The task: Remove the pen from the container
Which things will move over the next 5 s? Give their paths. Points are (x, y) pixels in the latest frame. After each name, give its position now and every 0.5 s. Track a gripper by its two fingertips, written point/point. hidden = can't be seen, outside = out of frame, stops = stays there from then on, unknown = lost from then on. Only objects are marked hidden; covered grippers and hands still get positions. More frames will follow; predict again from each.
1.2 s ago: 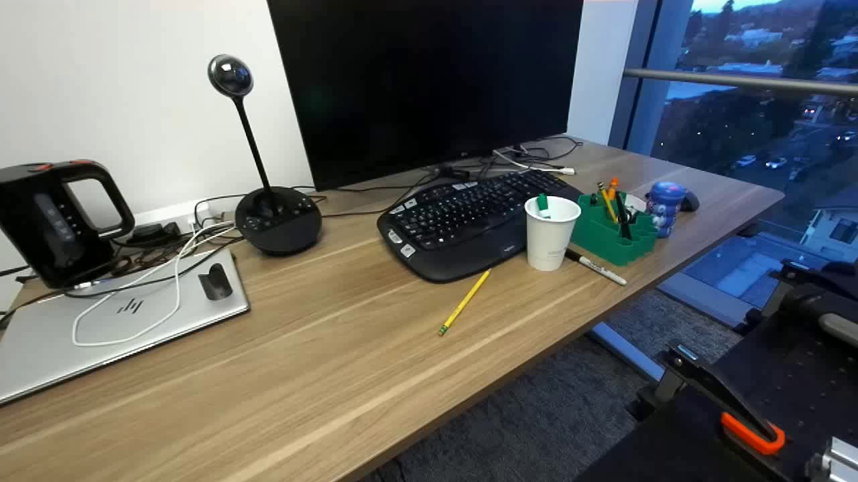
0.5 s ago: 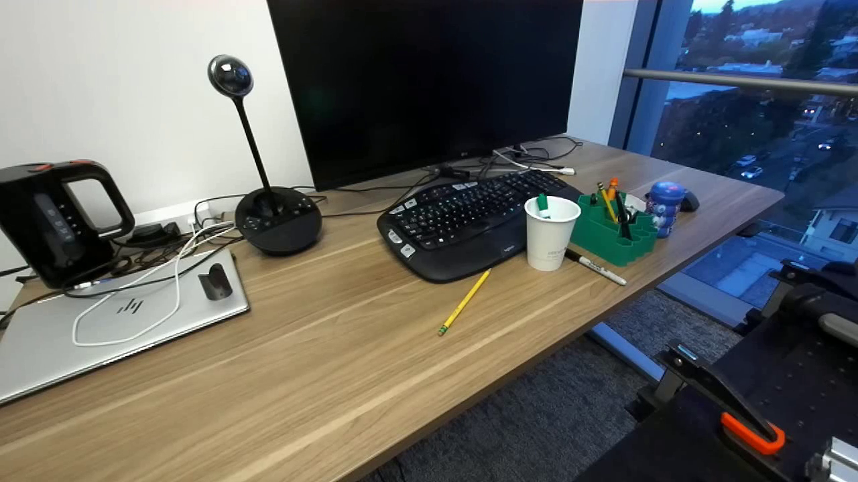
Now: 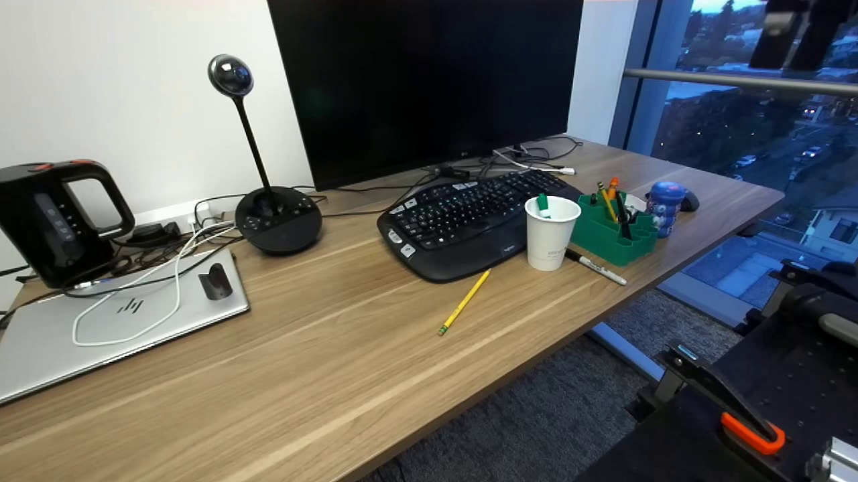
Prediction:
black pen: (622, 218) (622, 218) (622, 218) (622, 218) (622, 218) (623, 219) (626, 220) (628, 222) (624, 234) (617, 251) (610, 269)
gripper: (806, 67)/(771, 67) (719, 149)/(681, 161) (662, 193)/(620, 199) (634, 207)/(594, 215) (627, 211)/(587, 219) (630, 214)/(597, 220) (623, 223)/(613, 225) (624, 220)/(618, 221) (633, 195)/(627, 197) (620, 210)/(616, 213) (606, 242)/(603, 247)

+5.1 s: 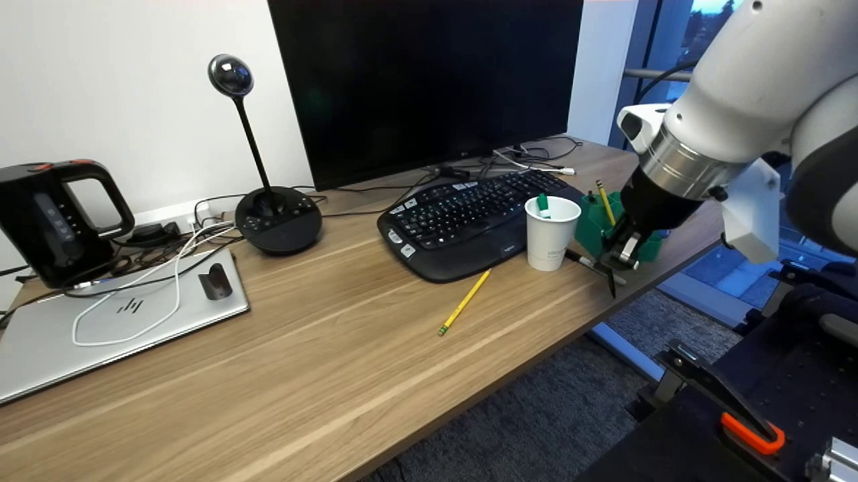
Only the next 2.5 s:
black pen: (609, 273) (592, 284) (589, 285) (584, 285) (574, 284) (564, 284)
gripper: (601, 263)/(599, 269) (582, 278)/(581, 285) (574, 270)/(574, 276) (590, 281)/(592, 312) (607, 285)/(611, 336) (636, 284)/(626, 327)

